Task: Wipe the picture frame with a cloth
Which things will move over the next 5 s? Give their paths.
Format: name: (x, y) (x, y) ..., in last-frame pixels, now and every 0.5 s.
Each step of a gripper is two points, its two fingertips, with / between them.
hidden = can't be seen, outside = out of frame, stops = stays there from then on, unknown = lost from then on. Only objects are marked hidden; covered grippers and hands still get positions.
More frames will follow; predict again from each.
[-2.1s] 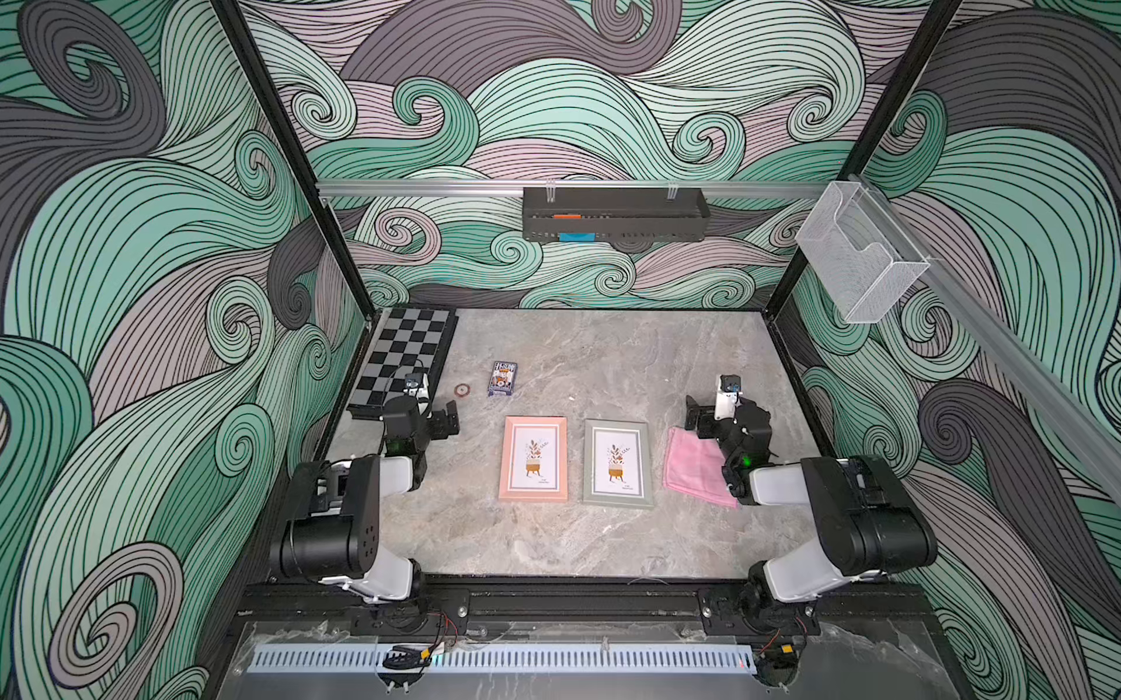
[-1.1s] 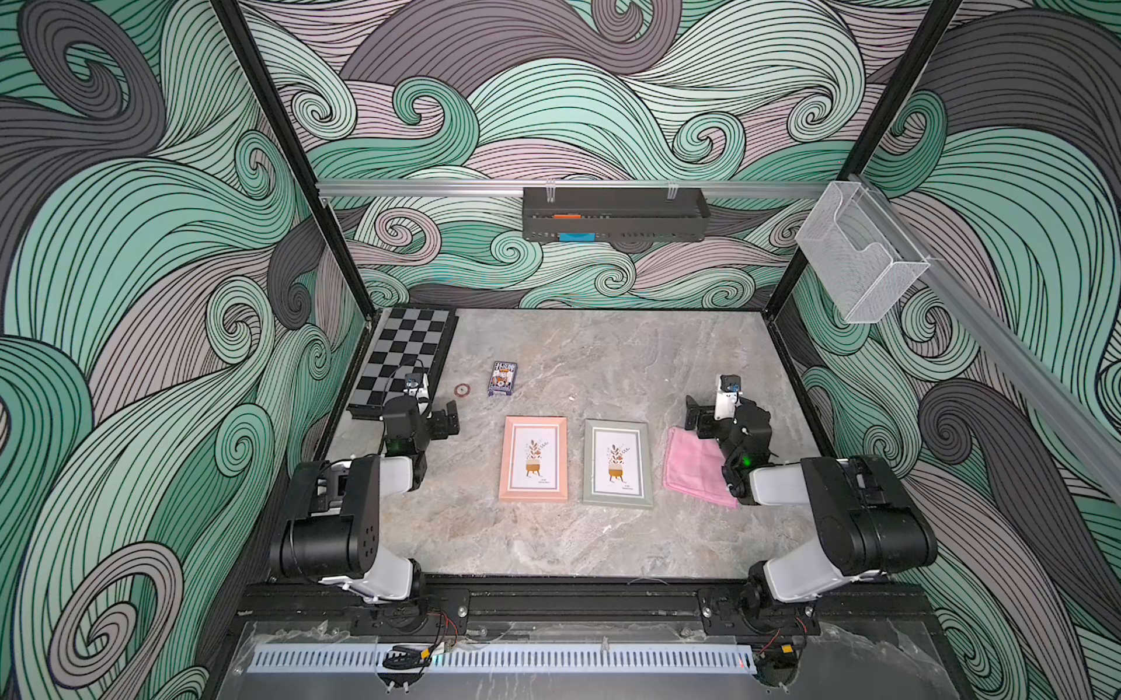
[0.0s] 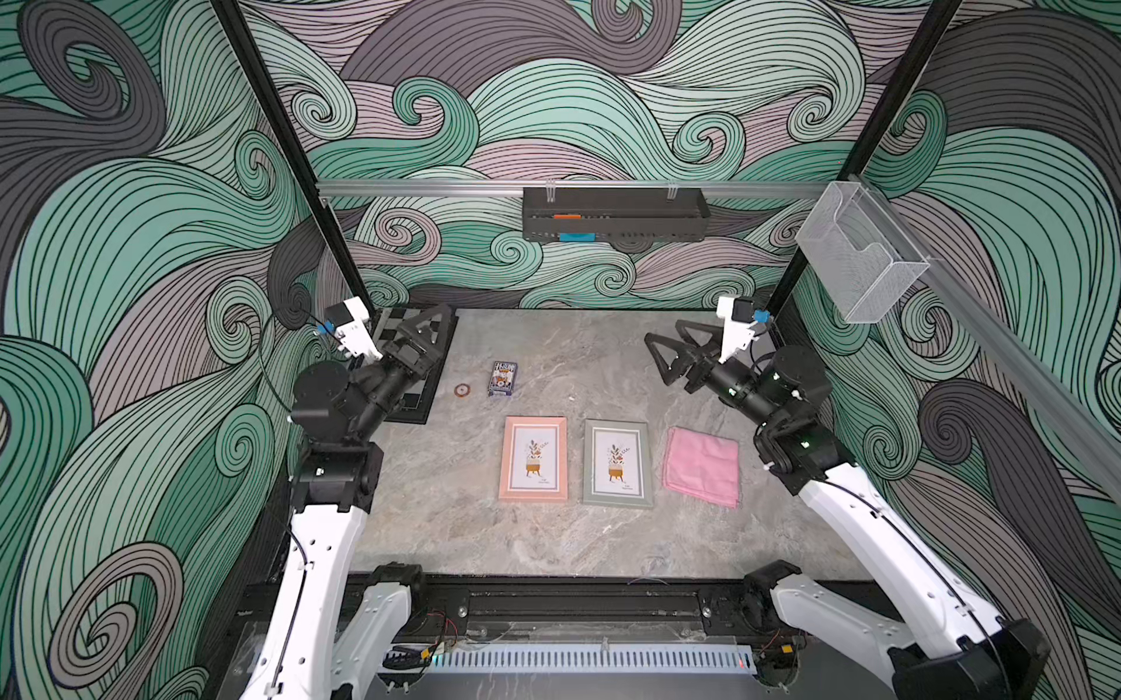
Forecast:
pink cloth: (701, 466) (701, 466) (701, 466) (700, 466) (698, 467) (692, 459) (669, 430) (634, 408) (592, 405) (614, 422) (625, 429)
left gripper: (426, 310)/(448, 311) (483, 362)/(503, 368) (548, 427)/(557, 443) (563, 437)/(571, 453) (568, 443)/(574, 457) (577, 448)/(582, 461) (589, 454)/(592, 466) (590, 455)/(594, 467) stops
right gripper: (678, 322)/(646, 336) (649, 375)/(630, 389) (669, 428)/(667, 455) (683, 434)/(679, 457) (686, 441)/(683, 459) (688, 442)/(686, 450) (673, 420)/(671, 428) (639, 401)/(638, 408) (601, 397)/(601, 405) (623, 405)/(623, 414) (631, 410)/(630, 419)

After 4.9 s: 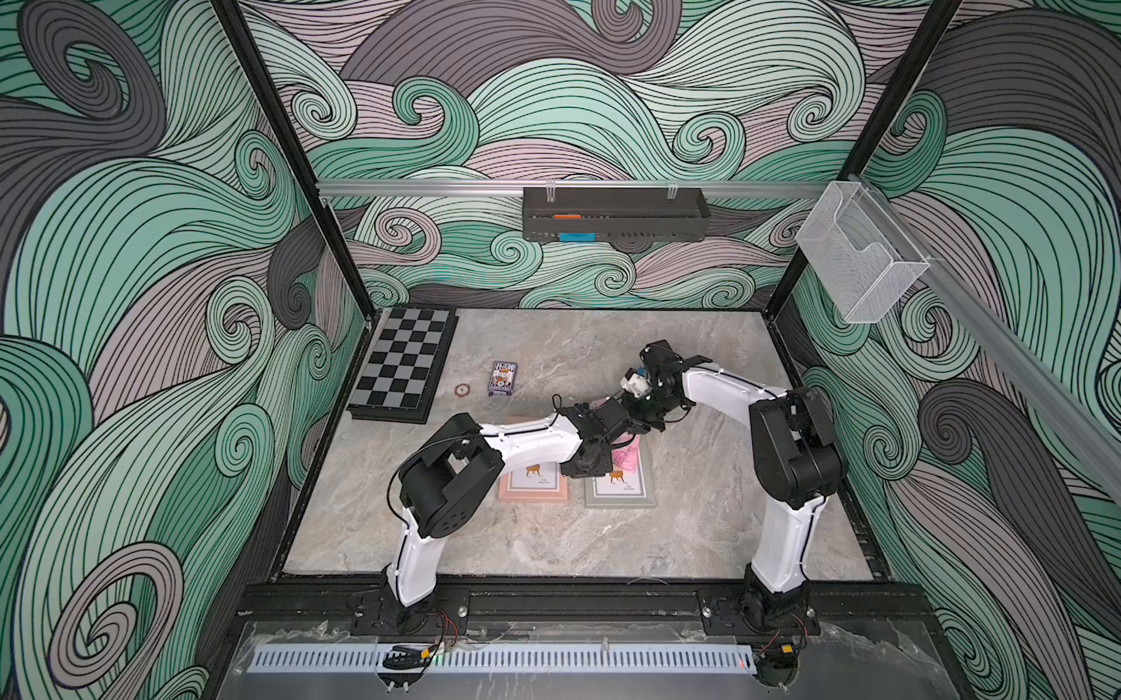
pink cloth: (622, 434) (639, 442) (648, 463) (649, 457) (651, 482) (633, 484) (632, 465) (632, 495) (622, 513) (648, 499) (667, 471)
right gripper: (627, 413)/(627, 422) (643, 424)/(641, 433) (651, 443)/(649, 452) (650, 437)/(649, 446) (653, 470)/(651, 479) (632, 468)/(630, 476) (636, 449)/(635, 458) (634, 486)/(632, 495) (624, 500)/(622, 509) (650, 485)/(648, 494) (670, 465)/(669, 473)

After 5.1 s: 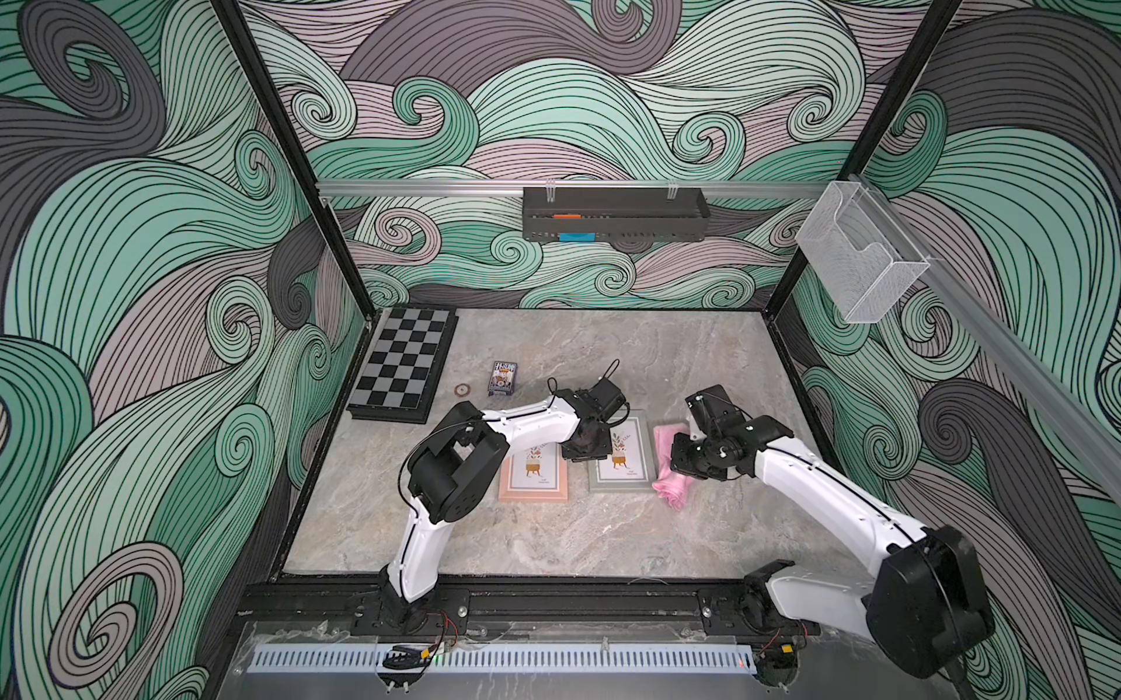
pink cloth: (671, 466) (655, 455) (643, 457) (631, 460) (601, 450) (576, 454) (567, 461) (587, 449) (610, 424) (618, 410) (602, 420)
left gripper: (589, 446)/(592, 459) (620, 430)/(624, 457) (632, 422)/(626, 446) (643, 418)/(622, 439) (610, 419)/(604, 429) (585, 429)/(578, 437) (579, 439)/(570, 446) (596, 428)/(587, 434) (613, 408)/(604, 413) (616, 396)/(607, 401) (599, 406)/(590, 411)
right gripper: (674, 460)/(673, 469) (660, 453)/(659, 460) (645, 449)/(643, 456) (629, 446)/(627, 453) (641, 437)/(635, 448) (643, 427)/(639, 440) (643, 432)/(641, 445) (649, 444)/(647, 456) stops

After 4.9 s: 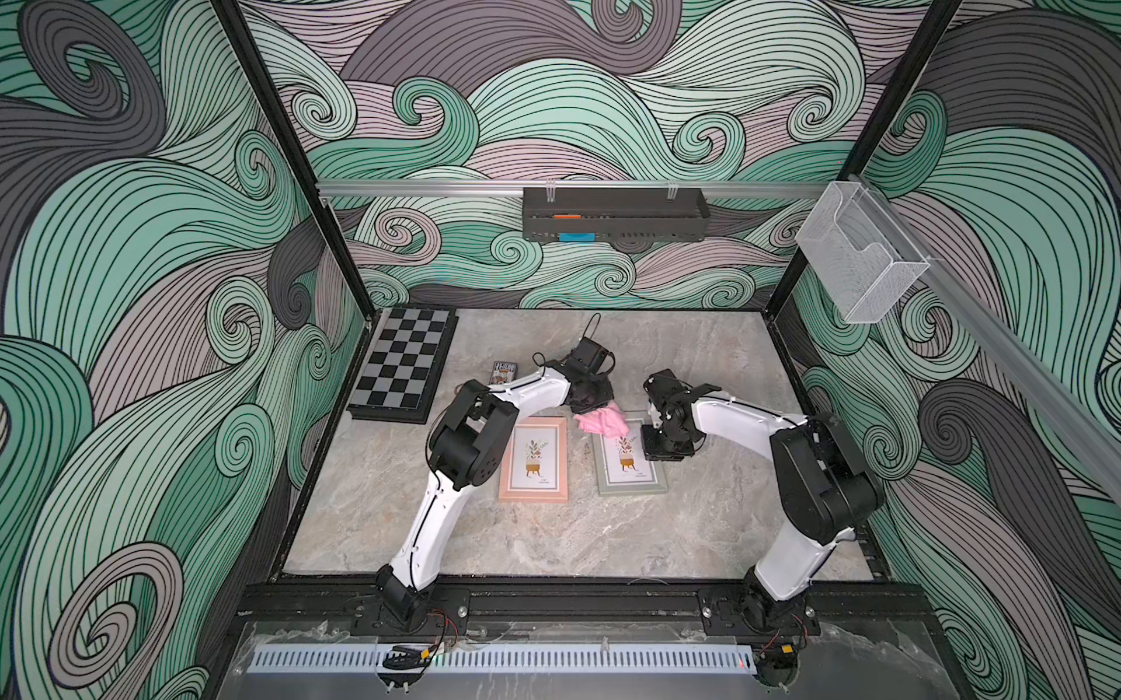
pink cloth: (603, 420) (601, 418) (595, 449) (592, 459) (594, 455) (606, 430) (596, 480) (610, 441) (609, 462) (630, 439) (621, 461)
left gripper: (599, 406)/(590, 411) (599, 404)/(590, 409) (593, 433)/(584, 439) (591, 442)/(583, 447) (594, 437)/(586, 442) (605, 414)/(596, 418) (592, 461)/(584, 465) (613, 424)/(604, 427) (609, 446)/(601, 450) (628, 424)/(619, 427) (616, 447)/(607, 451)

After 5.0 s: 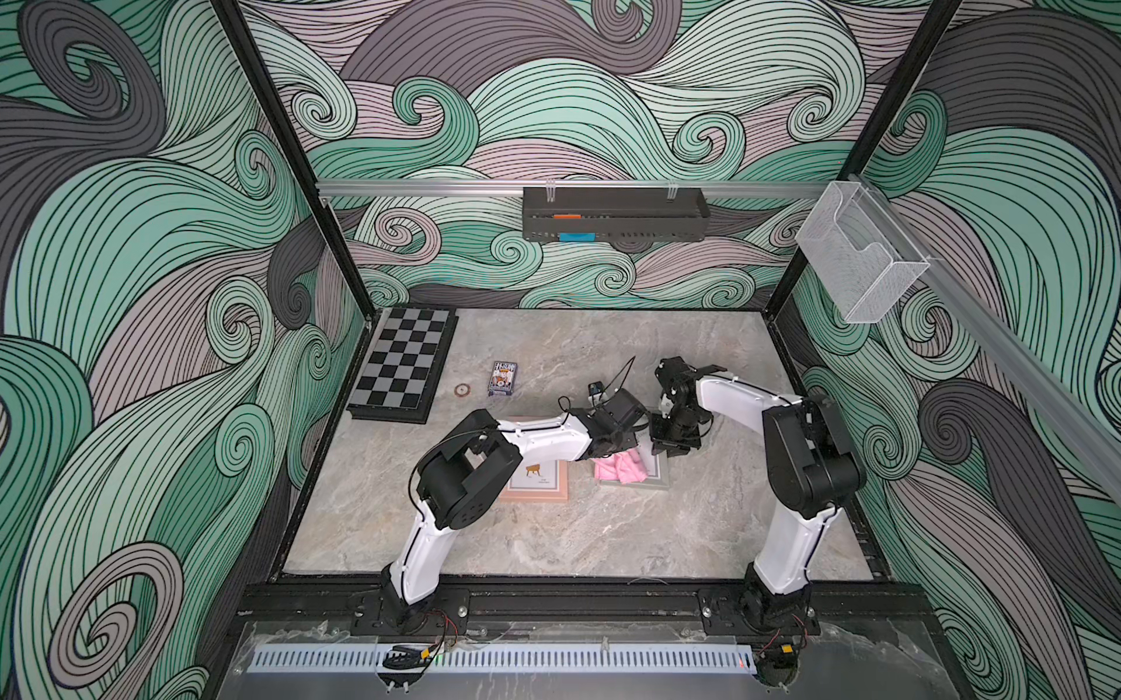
pink cloth: (620, 464) (634, 429) (632, 455) (629, 466) (650, 483) (622, 484) (587, 484) (588, 487) (584, 483) (567, 447) (591, 426)
left gripper: (615, 450)/(606, 453) (631, 415)/(622, 418) (627, 441)/(618, 444) (624, 452)/(615, 457) (645, 462)/(636, 468) (620, 465)/(612, 470) (587, 464)/(578, 468) (587, 467)/(578, 470) (585, 459)/(577, 464) (580, 417)/(573, 427) (598, 396)/(595, 406)
right gripper: (660, 439)/(659, 452) (662, 434)/(660, 446) (662, 434)/(660, 446) (662, 434)/(660, 446) (662, 434)/(661, 446) (664, 432)/(662, 444) (662, 432)/(660, 444) (662, 432)/(660, 444) (659, 426)/(656, 439) (633, 392)/(622, 405) (602, 415)/(587, 430)

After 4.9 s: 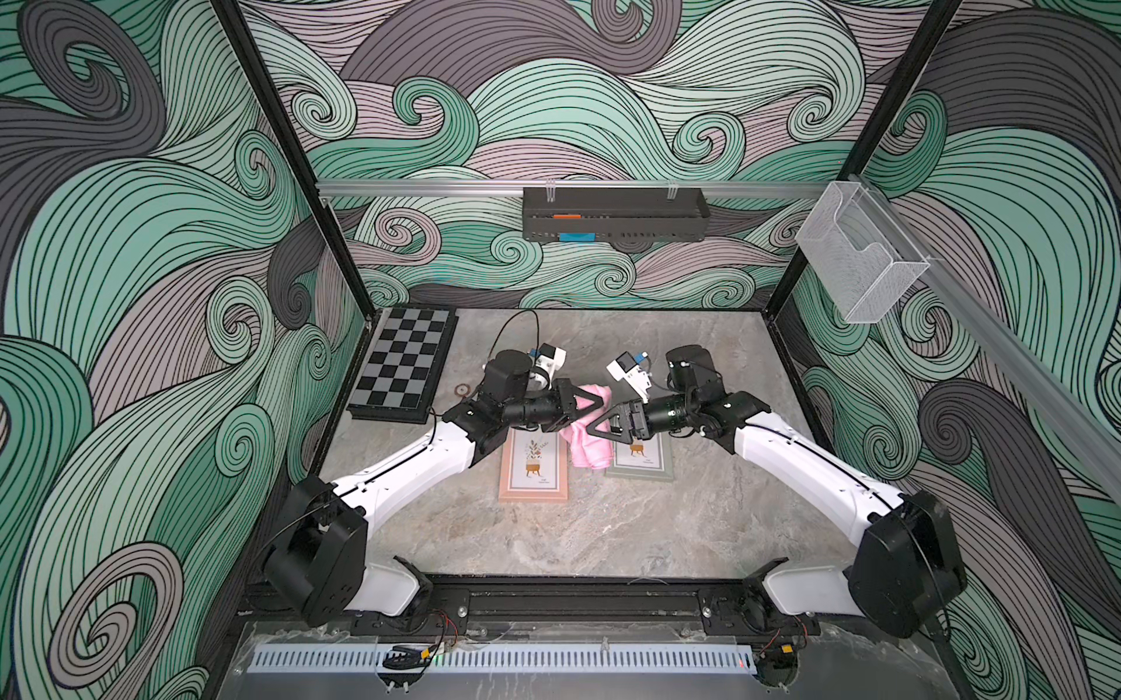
pink cloth: (590, 427) (593, 423) (580, 420) (532, 418) (532, 416) (528, 397) (517, 412) (525, 418) (521, 409) (566, 414) (587, 430)
left gripper: (603, 397)/(599, 406) (567, 388)/(565, 404) (533, 404)/(534, 423) (504, 471)/(508, 483) (508, 465)/(512, 478) (506, 470)/(510, 482) (506, 474)/(509, 486) (508, 475)/(512, 487) stops
right gripper: (603, 415)/(587, 430) (598, 419)/(590, 429) (581, 420)/(578, 428) (536, 416)/(534, 425) (533, 410)/(536, 419) (528, 393)/(531, 401) (516, 405)/(521, 414) (524, 410)/(529, 419) (518, 406)/(523, 415) (558, 409)/(564, 418) (575, 422)/(580, 430)

